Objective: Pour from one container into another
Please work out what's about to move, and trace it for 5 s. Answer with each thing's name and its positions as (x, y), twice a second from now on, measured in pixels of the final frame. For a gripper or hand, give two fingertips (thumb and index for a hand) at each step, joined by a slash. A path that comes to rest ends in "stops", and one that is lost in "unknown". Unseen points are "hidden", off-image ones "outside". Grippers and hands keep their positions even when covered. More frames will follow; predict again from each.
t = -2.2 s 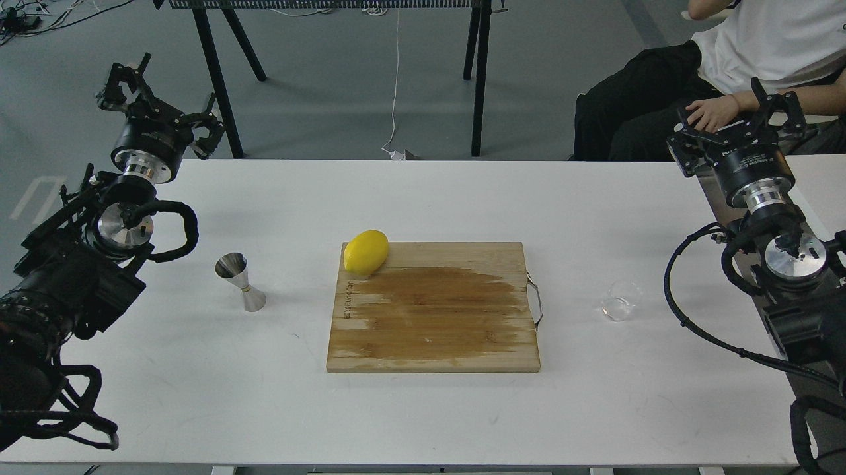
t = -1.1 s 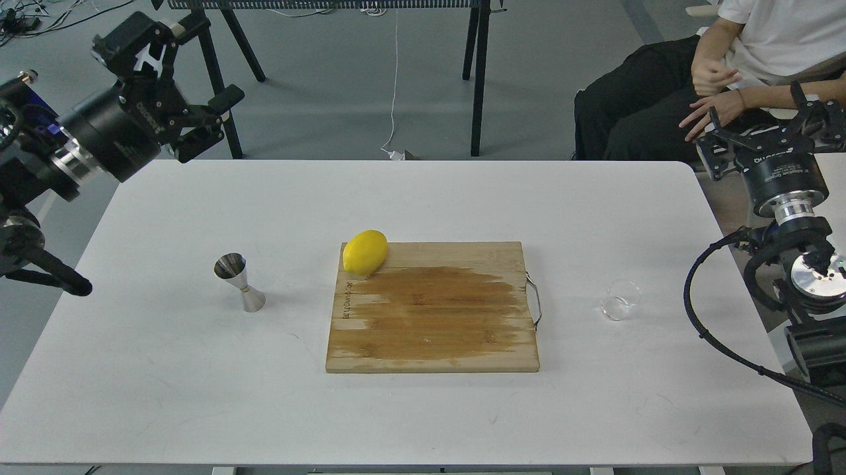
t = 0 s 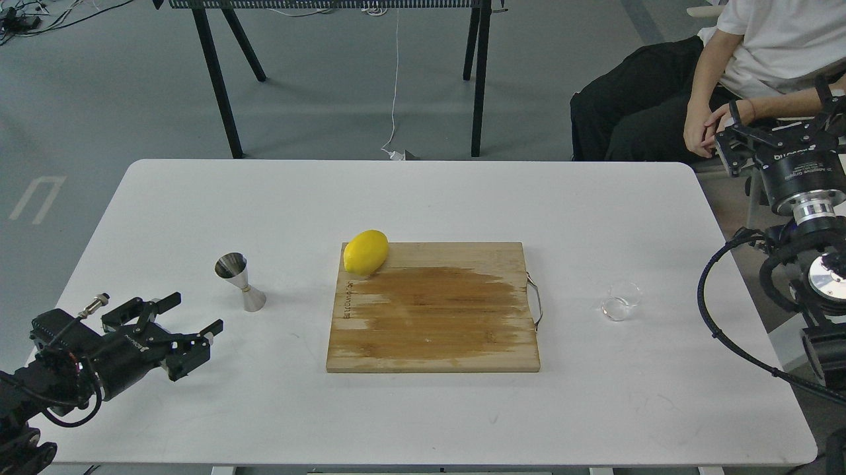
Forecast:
steel jigger: (241, 282) (241, 282) (241, 280) (249, 253) (317, 207) (428, 228) (432, 265) (445, 273) (443, 281) stops
human hand on the left: (711, 136)/(707, 154) (710, 136)/(707, 153) (711, 136)/(708, 153) (711, 135)/(709, 153) (715, 130)/(717, 147) (722, 121)/(728, 138) stops
robot's left gripper: (221, 325)/(182, 298) (256, 311)/(222, 292) (264, 286)/(244, 276) (254, 276)/(250, 274) (314, 174)/(310, 171) (453, 249)/(451, 246) (440, 275)/(437, 271) (459, 286)/(452, 277) (456, 294)/(444, 278) (464, 298)/(442, 270) (452, 301)/(429, 269)
robot's right gripper: (818, 79)/(738, 101) (815, 88)/(737, 110) (814, 98)/(737, 120) (812, 99)/(735, 121) (822, 94)/(744, 116) (841, 102)/(760, 125) outside/(767, 124) stops

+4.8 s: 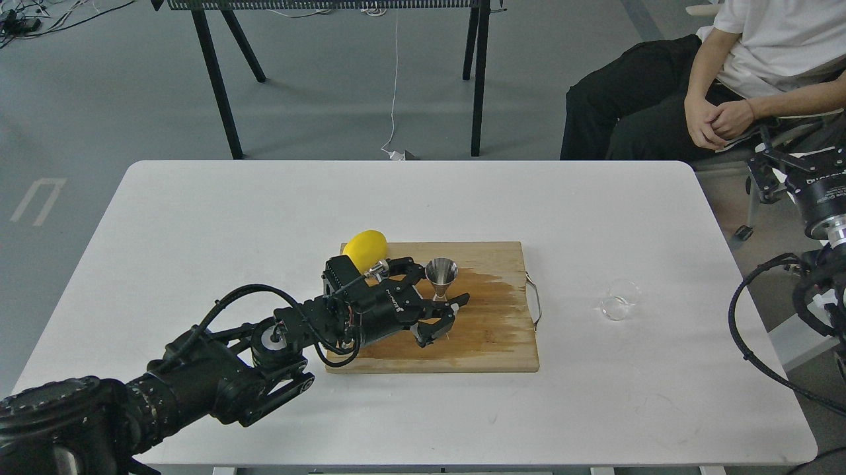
human hand on the left: (722, 123)/(727, 141) (722, 123)/(727, 141) (723, 108)/(736, 132) (717, 102)/(738, 128) stops
human hand on the right: (710, 111)/(709, 124) (710, 111)/(709, 124) (711, 103)/(712, 117) (702, 92)/(710, 111) stops
robot's left gripper: (466, 302)/(444, 271) (427, 309)/(403, 275) (381, 320)/(358, 280) (226, 82)/(220, 114) (135, 34)/(193, 80) (137, 48)/(199, 90) (121, 39)/(187, 79) (120, 41)/(186, 82) (122, 46)/(187, 87) (124, 47)/(188, 87) (110, 43)/(175, 84)
robot's right gripper: outside/(770, 127) outside/(768, 123) (824, 102)/(745, 128) (821, 123)/(745, 150) (836, 152)/(761, 177) (826, 178)/(747, 201) (765, 282)/(695, 294) (671, 305)/(616, 317) (652, 310)/(600, 317) (639, 301)/(600, 306) (631, 292)/(607, 294)

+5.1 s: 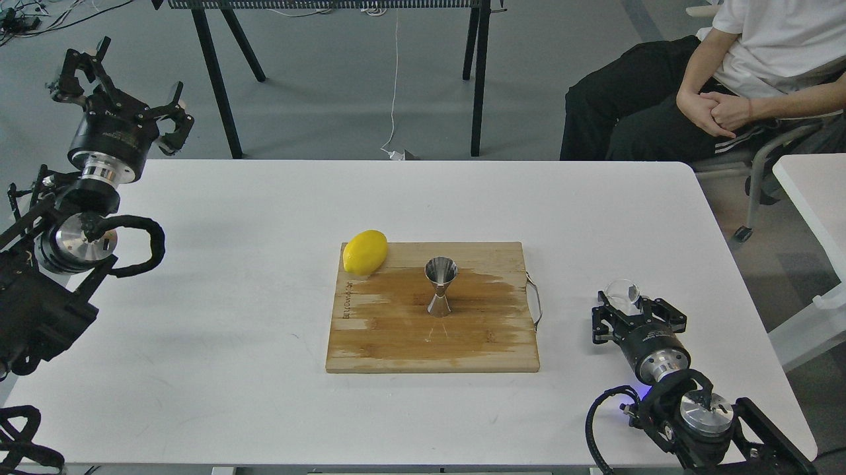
small clear glass beaker: (621, 298) (601, 251) (525, 229) (462, 228) (456, 232) (451, 236) stops
robot's left gripper: (110, 42)/(175, 83) (99, 38)/(166, 80) (91, 35)/(159, 77) (87, 32)/(156, 74) (86, 31)/(155, 74) (84, 34)/(152, 76) stops
robot's right gripper: (627, 291)/(609, 293) (602, 238)/(584, 243) (521, 209)/(506, 221) (465, 209)/(454, 225) (464, 210)/(456, 226) (454, 215)/(450, 230) (448, 215)/(446, 230) (451, 219)/(449, 234) (447, 219)/(447, 234) (452, 218)/(453, 232) (445, 216)/(447, 229)

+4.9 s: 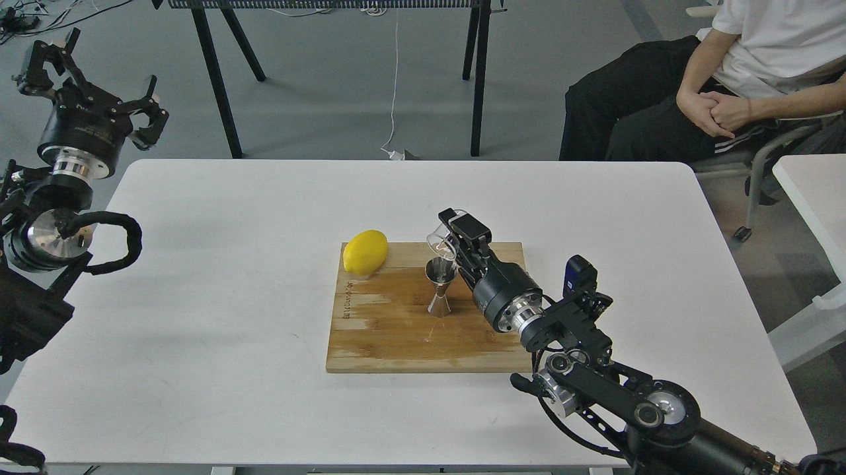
small clear glass beaker: (447, 237) (446, 236) (446, 236) (448, 235) (488, 219) (574, 235) (630, 280) (640, 297) stops
robot's left gripper: (79, 34)/(148, 77) (79, 34)/(148, 76) (77, 32)/(147, 75) (73, 30)/(143, 73) (71, 30)/(141, 73) (82, 33)/(151, 76) (93, 40)/(160, 82) (96, 46)/(163, 87) (93, 44)/(161, 85) (91, 44)/(159, 85) (116, 62)/(182, 100)
robot's right gripper: (446, 217)/(447, 230) (440, 218)/(444, 229) (444, 212)/(450, 221) (436, 224)/(443, 232) (499, 185)/(495, 201) (591, 223)/(574, 234) (637, 270)/(617, 276) (649, 288)/(624, 294) (663, 284)/(612, 295) (677, 229)/(620, 244) (712, 108)/(648, 134)

